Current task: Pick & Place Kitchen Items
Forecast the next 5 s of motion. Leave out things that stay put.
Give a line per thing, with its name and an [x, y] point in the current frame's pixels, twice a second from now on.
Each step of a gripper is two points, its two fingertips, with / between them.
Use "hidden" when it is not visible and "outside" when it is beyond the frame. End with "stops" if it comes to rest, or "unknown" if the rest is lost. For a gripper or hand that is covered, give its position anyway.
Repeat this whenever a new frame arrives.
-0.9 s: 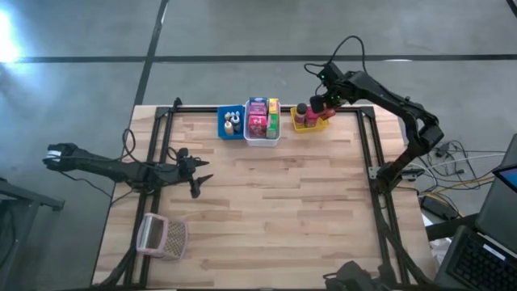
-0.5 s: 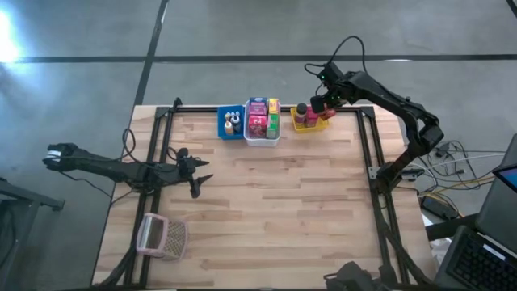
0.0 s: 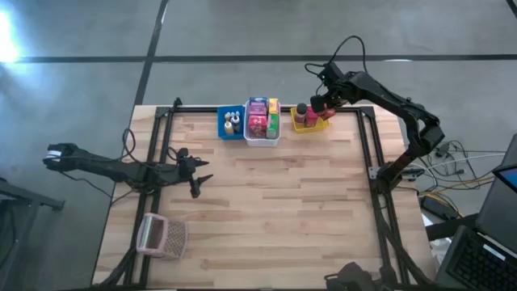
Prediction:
robot's right gripper: [329, 103]/[329, 103] [333, 98]/[333, 98] [327, 101]/[327, 101] [322, 109]/[322, 109] [320, 114]/[320, 114] [319, 110]/[319, 110] [317, 106]/[322, 105] [314, 102]/[320, 98] [324, 135]/[324, 135] [333, 144]/[333, 144] [335, 149]/[335, 149]

